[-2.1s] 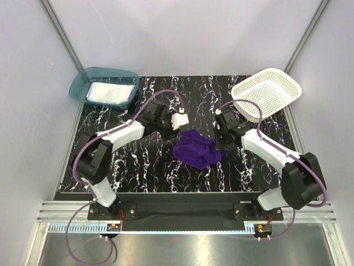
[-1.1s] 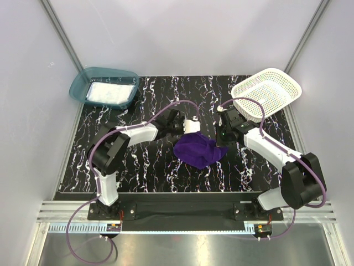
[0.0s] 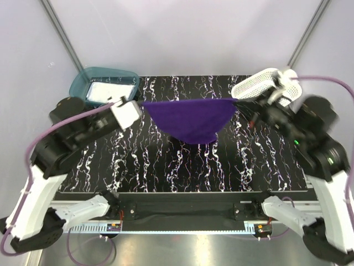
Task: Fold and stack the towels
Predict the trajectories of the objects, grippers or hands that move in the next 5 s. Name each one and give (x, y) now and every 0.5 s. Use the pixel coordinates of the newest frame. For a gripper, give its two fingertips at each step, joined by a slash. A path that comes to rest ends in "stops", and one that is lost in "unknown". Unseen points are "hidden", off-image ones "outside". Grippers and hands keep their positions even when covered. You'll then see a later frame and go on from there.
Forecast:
purple towel: (191, 119) (193, 140) (189, 135) (188, 118) (188, 125) (188, 129) (188, 130) stops
left gripper: (144, 103)/(143, 104) (144, 96)/(143, 99) (154, 76)/(153, 78) (160, 79)/(159, 80) (160, 100)/(159, 102) (161, 121)/(160, 122) (161, 134)/(160, 135) (160, 144)/(158, 145) stops
right gripper: (235, 100)/(235, 103) (239, 92)/(238, 95) (211, 73)/(211, 75) (211, 74)/(212, 76) (212, 97)/(213, 99) (214, 114)/(215, 115) (213, 131)/(214, 133) (213, 142)/(216, 143) (213, 143)/(215, 144) (214, 144)/(216, 145) (216, 144)/(218, 145)

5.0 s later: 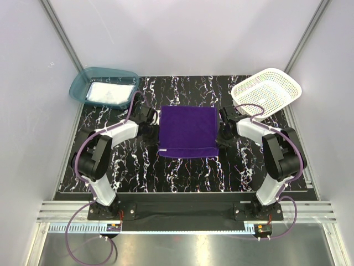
purple towel: (188, 132) (189, 132) (190, 136) (190, 140) (189, 145) stops
left gripper: (159, 146)/(158, 146) (160, 144)/(159, 145) (161, 148)/(159, 148) (161, 138)/(160, 139) (159, 166)/(158, 166) (162, 161)/(158, 162) (166, 137)/(159, 136) (163, 118)/(157, 117) (163, 122)/(158, 122) stops
right gripper: (216, 144)/(218, 145) (217, 140)/(218, 141) (218, 146)/(220, 147) (216, 137)/(218, 138) (221, 163)/(222, 164) (219, 160)/(222, 163) (216, 152)/(220, 153) (214, 139)/(218, 139) (209, 119)/(216, 118) (213, 120)/(217, 120) (212, 119)/(215, 119)

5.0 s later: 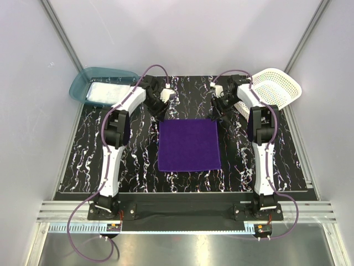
purple towel: (189, 145) (189, 142) (188, 134) (187, 131) (187, 136) (187, 141) (186, 143) stops
left gripper: (163, 120)/(160, 121) (162, 117)/(160, 117) (160, 109)/(159, 109) (159, 108)/(157, 109) (158, 121)/(157, 122) (157, 135)/(156, 135) (156, 144)/(154, 144) (156, 149)/(154, 150) (157, 155)/(153, 155) stops
right gripper: (212, 119)/(215, 119) (215, 116)/(217, 116) (215, 111)/(217, 111) (216, 108)/(218, 109) (217, 119)/(218, 120) (217, 134)/(218, 135) (215, 143)/(217, 144) (214, 147)/(217, 148) (212, 151)/(216, 152) (215, 150)/(218, 151) (216, 151)/(219, 153)

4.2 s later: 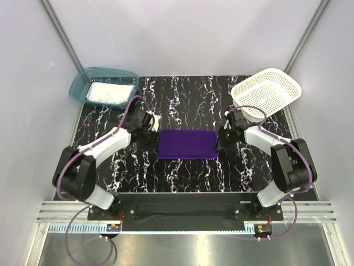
purple towel: (188, 144) (188, 144) (188, 144) (188, 144) (187, 145) (186, 147) (186, 149) (187, 149) (187, 150) (185, 150) (176, 140)
left gripper: (157, 152)/(154, 152) (157, 153)/(154, 153) (158, 153)/(155, 154) (158, 153)/(155, 154) (157, 155)/(154, 156) (156, 159)/(153, 160) (156, 160)/(152, 161) (158, 154)/(154, 155) (160, 151)/(156, 152) (160, 149)/(156, 150) (155, 130)/(152, 131)
right gripper: (214, 150)/(217, 151) (215, 150)/(218, 152) (217, 151)/(219, 153) (218, 151)/(220, 154) (218, 151)/(220, 153) (219, 150)/(221, 153) (219, 153)/(221, 156) (213, 151)/(218, 153) (203, 154)/(212, 156) (199, 147)/(213, 150) (200, 137)/(215, 142)

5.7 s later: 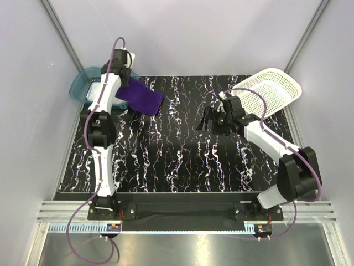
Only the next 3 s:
purple towel: (139, 97) (124, 91) (117, 88) (110, 91) stops
left gripper: (127, 85)/(124, 86) (107, 84)/(105, 85) (97, 83)/(94, 83) (99, 80)/(96, 84) (127, 58)/(128, 78) (148, 109)/(135, 123) (149, 127)/(134, 142)
right gripper: (197, 129)/(212, 132) (194, 125)/(209, 127) (193, 125)/(208, 127) (195, 123)/(210, 126) (203, 117)/(217, 119) (220, 112)/(230, 124) (225, 121)/(235, 133)

